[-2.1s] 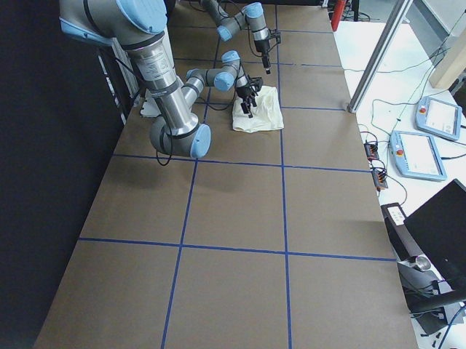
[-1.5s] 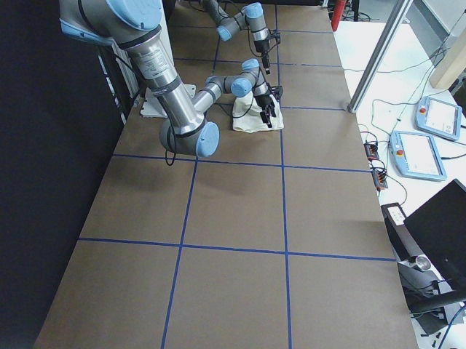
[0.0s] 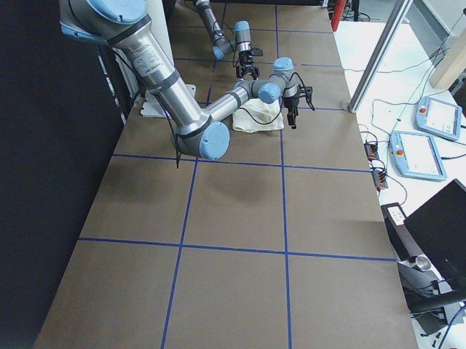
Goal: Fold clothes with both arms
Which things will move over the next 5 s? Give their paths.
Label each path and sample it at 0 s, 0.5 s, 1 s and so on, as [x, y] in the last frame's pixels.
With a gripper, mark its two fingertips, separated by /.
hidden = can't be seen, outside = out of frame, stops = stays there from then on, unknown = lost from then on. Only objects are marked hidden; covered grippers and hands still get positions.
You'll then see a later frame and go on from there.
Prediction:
robot's left gripper: [256, 86]/[244, 86] [251, 90]/[239, 90] [243, 93]/[230, 91] [236, 92]/[223, 89] [232, 89]/[219, 84] [231, 80]/[220, 73] [237, 80]/[233, 72] [234, 87]/[232, 81] [233, 92]/[231, 87] [232, 92]/[231, 86] [232, 80]/[231, 77]

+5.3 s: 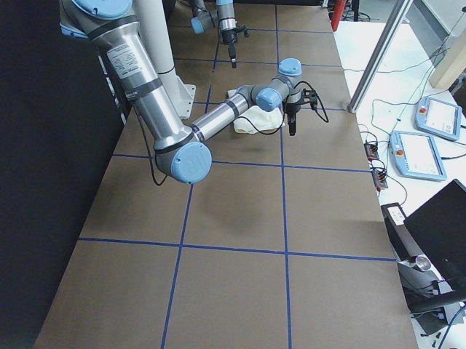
robot's left gripper: [235, 69]/[235, 68] [249, 47]/[246, 52] [266, 22]/[260, 29] outside/[269, 2] outside outside stops
robot's right gripper: [291, 120]/[292, 135] [294, 141]/[299, 157] [281, 186]/[289, 207] [250, 226]/[251, 251] [240, 239]/[240, 266] [236, 239]/[236, 267] [236, 240]/[236, 267] [238, 238]/[238, 266] stops

